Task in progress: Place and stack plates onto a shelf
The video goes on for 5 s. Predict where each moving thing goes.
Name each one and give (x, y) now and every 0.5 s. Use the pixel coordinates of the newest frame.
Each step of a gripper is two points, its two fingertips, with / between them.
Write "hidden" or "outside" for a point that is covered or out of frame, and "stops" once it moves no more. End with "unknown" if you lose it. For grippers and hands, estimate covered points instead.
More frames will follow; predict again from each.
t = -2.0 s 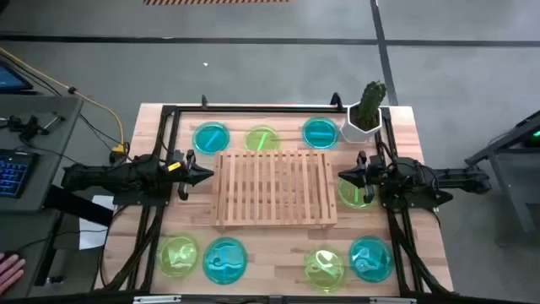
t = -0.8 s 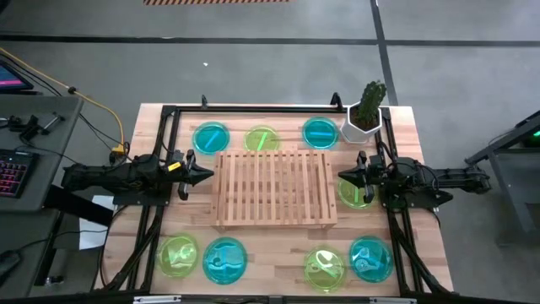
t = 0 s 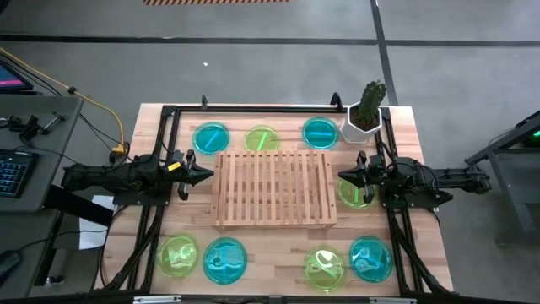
robot's right gripper: (339, 175)/(339, 175) (339, 175)/(339, 175) (339, 175)/(339, 175) (354, 153)/(354, 153) (365, 131)/(366, 130) (355, 168)/(363, 168) (360, 169)/(369, 168) (362, 166)/(369, 163) (358, 168)/(365, 165) (362, 173)/(370, 171) (360, 174)/(368, 172)

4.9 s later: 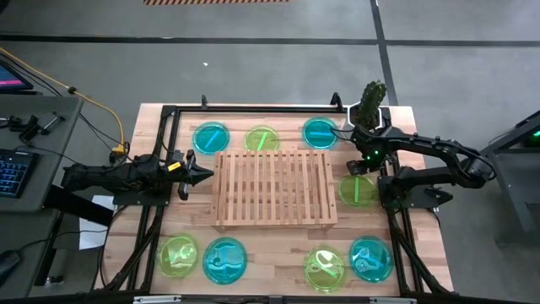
translucent green plate: (356, 190) (356, 190) (356, 190) (356, 190) (348, 179) stops
robot's right gripper: (360, 174)/(368, 172) (360, 174)/(368, 172) (359, 173)/(366, 171) (359, 176)/(367, 174) (364, 174)/(364, 174) (367, 173)/(367, 173) (379, 160)/(379, 160) (376, 166)/(376, 166) (365, 172)/(365, 172) (354, 188)/(354, 188) (360, 213)/(360, 213)

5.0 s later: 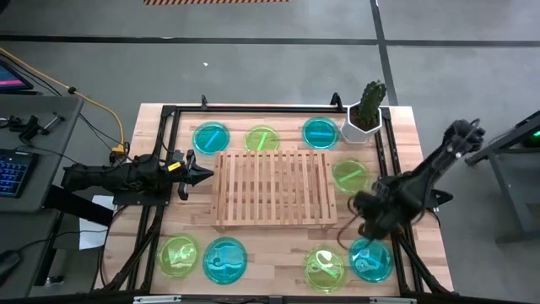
robot's right gripper: (360, 213)/(360, 213) (356, 209)/(356, 209) (350, 204)/(352, 198) (345, 201)/(349, 192) (347, 200)/(352, 191) (346, 194)/(350, 185) (347, 189)/(349, 184) (348, 188)/(348, 188) (350, 186)/(350, 186) (352, 195)/(354, 190) (353, 194)/(356, 186)

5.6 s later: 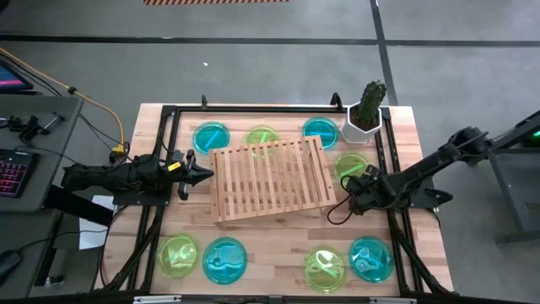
robot's right gripper: (352, 192)/(356, 184) (355, 187)/(355, 187) (352, 185)/(352, 184) (350, 177)/(350, 177) (345, 191)/(346, 189) (343, 191)/(347, 183) (345, 188)/(349, 180) (348, 184)/(348, 183) (348, 180)/(348, 180) (348, 174)/(348, 174) (344, 186)/(347, 182)

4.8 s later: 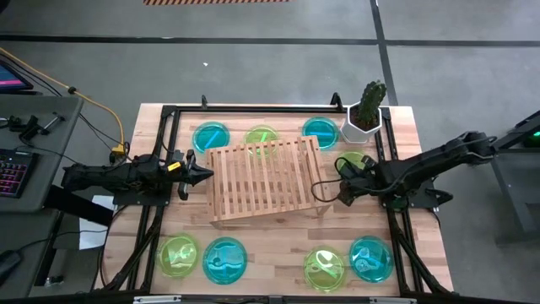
translucent green plate: (353, 167) (351, 167) (351, 167) (351, 166) (352, 164) (352, 163) (352, 163) (351, 163) (351, 163) (346, 166) (341, 170)
robot's right gripper: (345, 180)/(345, 179) (343, 184)/(349, 175) (341, 184)/(346, 175) (346, 177)/(349, 173) (345, 172)/(345, 172) (344, 164)/(344, 164) (347, 169)/(348, 169) (349, 158)/(354, 159) (348, 160)/(349, 160) (340, 163)/(340, 163) (344, 183)/(348, 184)

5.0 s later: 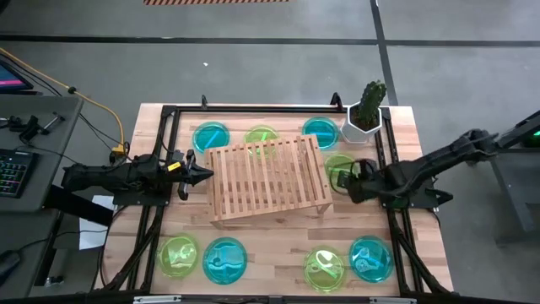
translucent green plate: (341, 170) (341, 170) (341, 170) (340, 169) (339, 168) (339, 167) (341, 156) (341, 144) (331, 141) (301, 167) (294, 168)
robot's right gripper: (344, 183)/(348, 184) (347, 185)/(358, 190) (346, 181)/(354, 187) (349, 179)/(353, 183) (356, 177)/(356, 177) (355, 172)/(355, 172) (356, 163)/(356, 163) (374, 141)/(374, 141) (347, 139)/(347, 139) (321, 158)/(321, 158) (312, 157)/(312, 157)

